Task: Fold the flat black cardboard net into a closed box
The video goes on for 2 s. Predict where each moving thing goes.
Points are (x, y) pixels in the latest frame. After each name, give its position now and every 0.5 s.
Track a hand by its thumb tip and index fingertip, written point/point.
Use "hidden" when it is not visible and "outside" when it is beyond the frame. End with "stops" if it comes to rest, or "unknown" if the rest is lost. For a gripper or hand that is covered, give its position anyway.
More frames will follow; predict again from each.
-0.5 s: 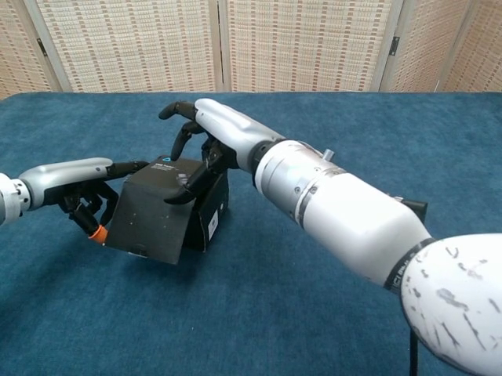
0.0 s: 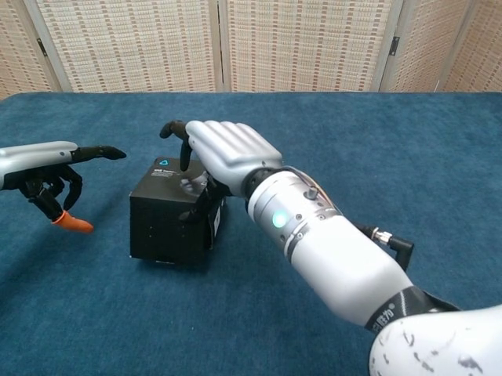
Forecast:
black cardboard box: (177, 208) (180, 207) (183, 202) stops
left robot hand: (92, 229)/(125, 155) (93, 221)/(123, 149) (86, 212)/(116, 138) (68, 198)/(95, 120) (13, 171)/(32, 81)
right robot hand: (180, 218)/(162, 136) (195, 225)/(169, 161) (198, 200)/(175, 149) (229, 170)/(208, 127) (349, 131)/(323, 73)

